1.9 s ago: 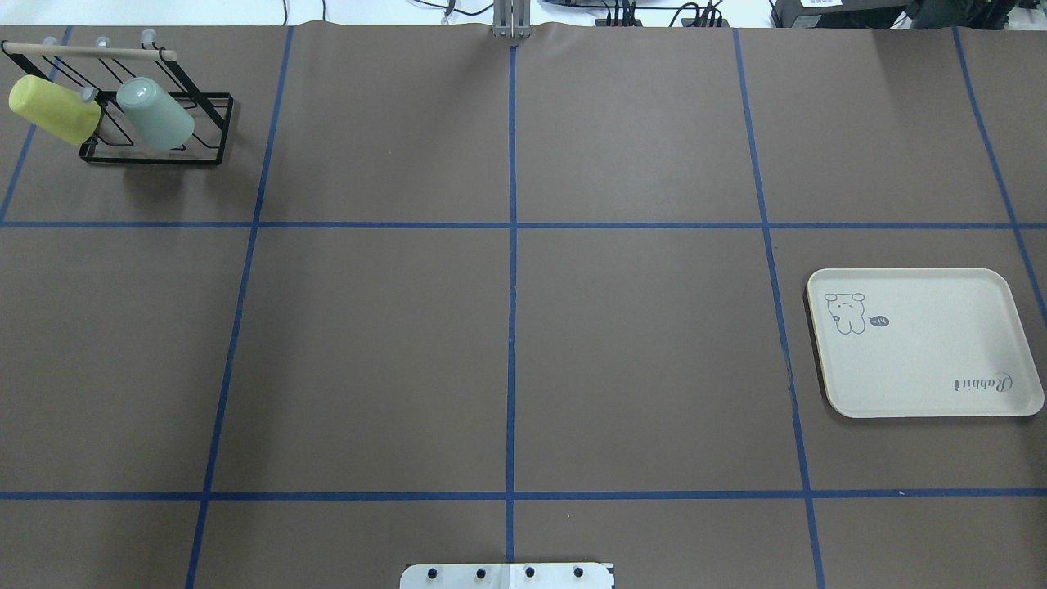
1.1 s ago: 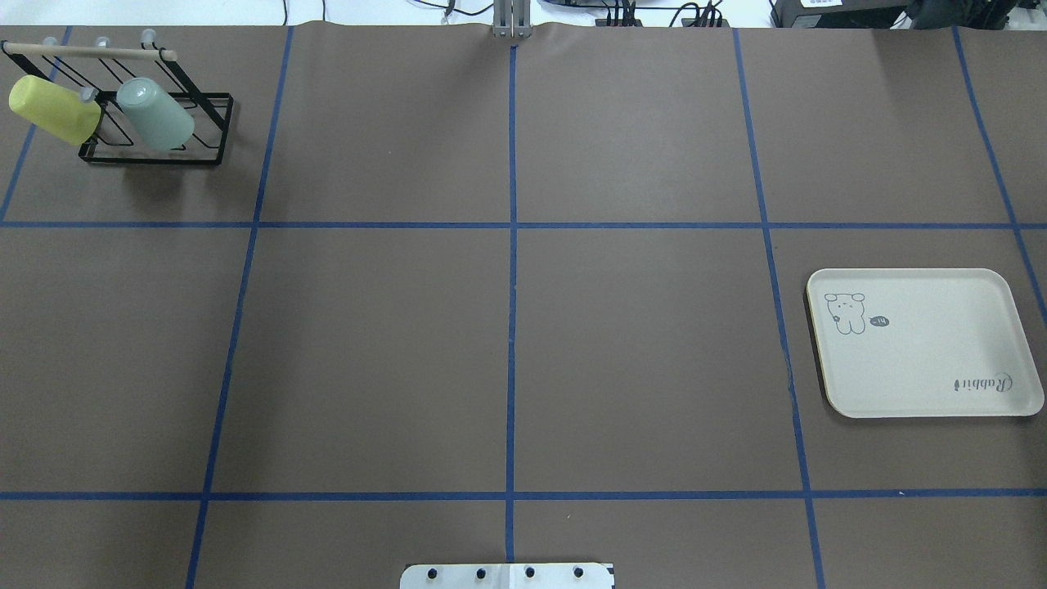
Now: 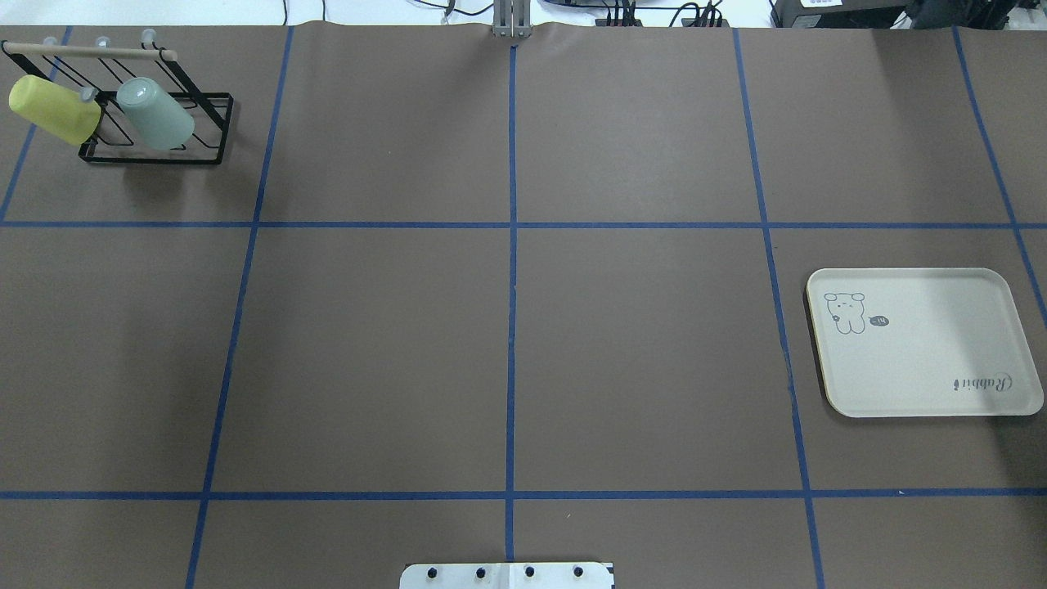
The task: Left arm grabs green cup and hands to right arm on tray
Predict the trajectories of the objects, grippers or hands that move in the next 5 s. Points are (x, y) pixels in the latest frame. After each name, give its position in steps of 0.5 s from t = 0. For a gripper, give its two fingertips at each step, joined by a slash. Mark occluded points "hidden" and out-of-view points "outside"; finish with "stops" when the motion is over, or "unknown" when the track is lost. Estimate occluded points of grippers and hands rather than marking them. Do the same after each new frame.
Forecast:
pale green cup: (155, 113) (155, 113) (155, 113) (155, 113) (155, 113) (155, 113) (155, 113) (155, 113) (155, 113) (160, 114) (148, 92)
robot's left gripper: outside outside/(34, 74) (65, 62)/(122, 78) (104, 76)/(160, 92) (113, 86)/(170, 104) (122, 97)/(178, 115) (122, 101)/(176, 118) (118, 98)/(172, 116) (122, 94)/(173, 111) (131, 94)/(170, 107) (117, 73)/(158, 86)
robot's right gripper: outside outside (1043, 134)/outside stops

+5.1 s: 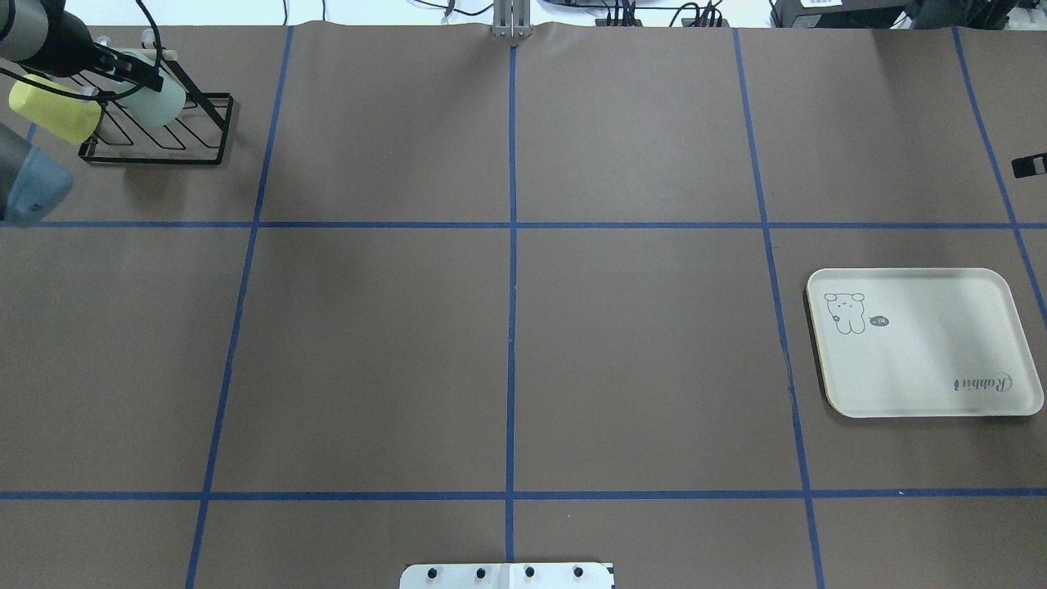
pale green cup: (146, 88) (90, 66) (66, 44) (107, 44) (203, 89) (291, 125) (348, 132) (401, 138) (438, 137) (471, 153) (484, 159)
robot's left gripper: (113, 70)/(154, 82) (46, 41)/(87, 51) (13, 15)/(55, 18) (64, 28)/(102, 17) (171, 83)/(203, 61) (258, 117)/(289, 87) (306, 121)/(338, 80) (363, 135)/(398, 90) (403, 138)/(442, 86) (426, 153)/(468, 100) (433, 159)/(476, 105)
robot's right gripper: (1042, 136)/outside (1042, 135)/outside (1039, 129)/outside (1001, 108)/outside (964, 90)/(994, 107) (888, 45)/(899, 83) (762, 60)/(748, 109) (620, 80)/(593, 140) (572, 80)/(542, 146) (574, 70)/(540, 140) (570, 65)/(536, 130)

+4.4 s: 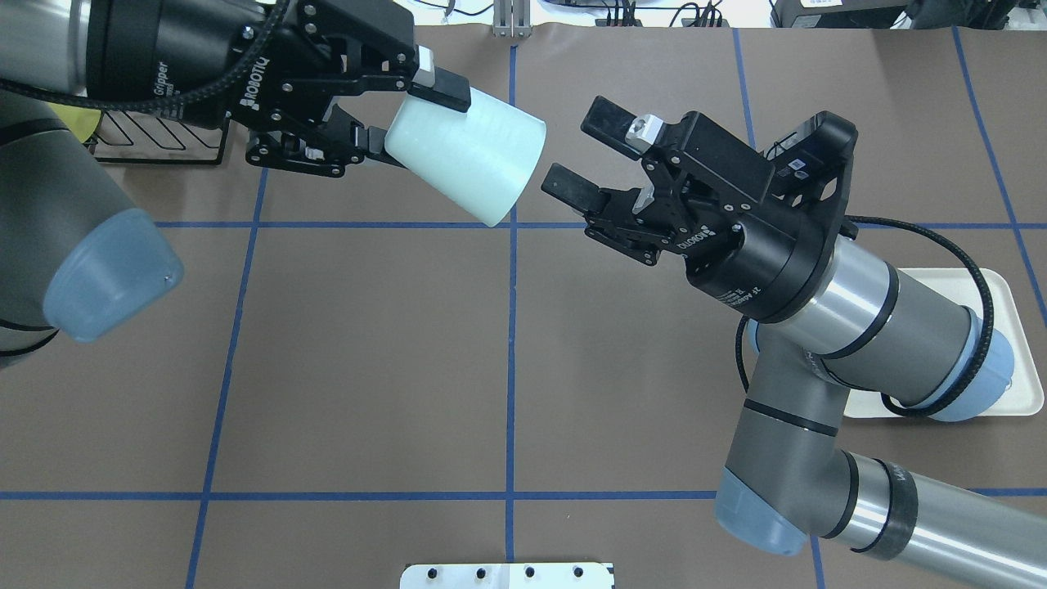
pale green cup: (468, 152) (481, 158) (495, 163) (509, 168) (517, 170) (530, 161) (546, 148) (562, 130) (646, 110) (781, 119) (922, 174)
robot's left gripper: (424, 151)/(465, 98) (432, 157)/(473, 103) (440, 161)/(483, 108) (464, 167)/(508, 114) (478, 168)/(523, 115) (453, 152)/(515, 76) (439, 133)/(500, 55) (417, 143)/(474, 80) (345, 159)/(401, 121) (219, 139)/(281, 130) outside/(45, 120)
robot's right gripper: (574, 72)/(540, 141) (572, 65)/(538, 132) (557, 69)/(531, 123) (552, 70)/(529, 119) (545, 74)/(527, 113) (535, 90)/(533, 94) (552, 89)/(550, 93) (560, 65)/(560, 69) (645, 47)/(647, 50) (770, 67)/(773, 68) (904, 135)/(909, 135)

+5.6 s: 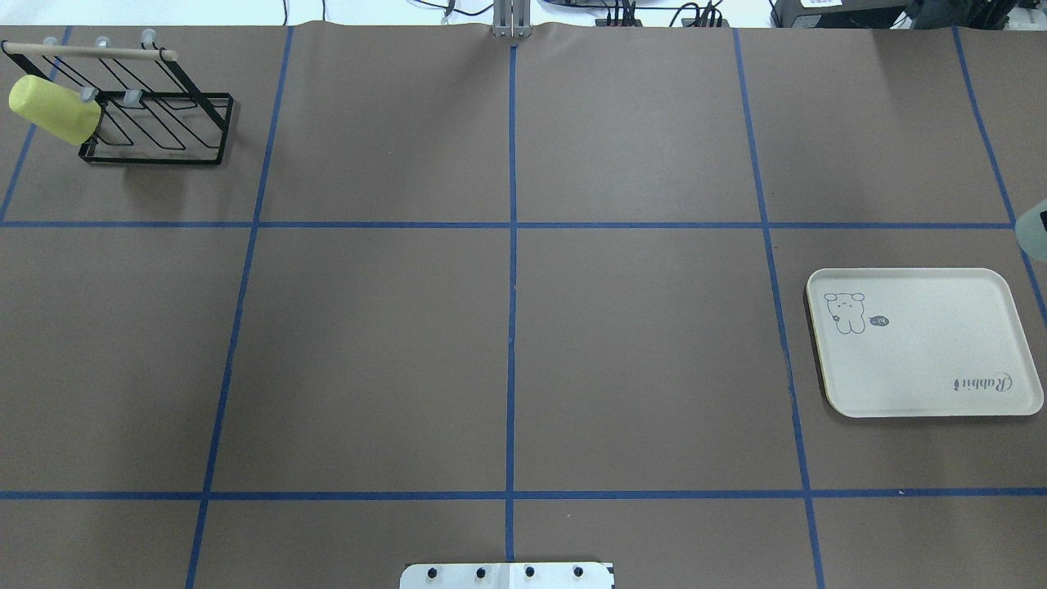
pale green cup: (1044, 229) hidden hidden (1023, 325) (985, 325) (952, 315) (936, 311) stops
robot's right gripper: outside outside outside (1037, 307)/(1041, 307) (960, 297)/(963, 297) (933, 290)/(938, 290) (920, 276)/(972, 272) (1045, 245)/outside outside outside outside

